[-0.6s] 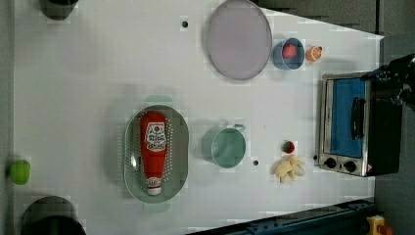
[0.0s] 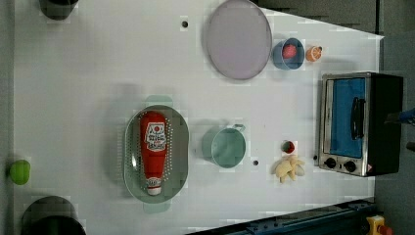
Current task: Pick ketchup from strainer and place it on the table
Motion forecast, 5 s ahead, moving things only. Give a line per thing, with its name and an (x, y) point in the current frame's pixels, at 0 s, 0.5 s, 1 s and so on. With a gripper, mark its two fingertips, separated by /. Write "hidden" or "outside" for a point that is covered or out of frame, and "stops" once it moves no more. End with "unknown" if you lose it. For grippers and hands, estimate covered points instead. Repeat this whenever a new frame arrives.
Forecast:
red ketchup bottle: (154, 149) (154, 149) (154, 149) (154, 149) (154, 149) (154, 149) (155, 145) (162, 138) (187, 129) (237, 113) (298, 97)
green oval strainer: (156, 154) (156, 154) (156, 154) (156, 154) (156, 154) (157, 154) (159, 150) (160, 143) stops
black robot gripper: (385, 120)/(389, 117) (303, 136)/(308, 133) (232, 149)/(236, 146) (192, 154)/(194, 151) (160, 158)/(161, 156) (151, 160)/(150, 159) (148, 154)/(146, 154) (152, 146)/(150, 146) (174, 138)/(172, 137) (222, 124)/(222, 122) (287, 104)/(290, 101)

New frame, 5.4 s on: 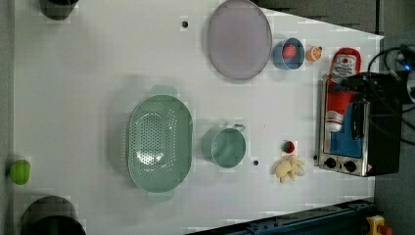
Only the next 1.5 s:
red ketchup bottle: (341, 86) (326, 102) (303, 115) (272, 123)
black robot gripper: (335, 88)/(339, 84) (316, 105)/(319, 102) (294, 118)/(297, 115) (270, 123)/(274, 120)

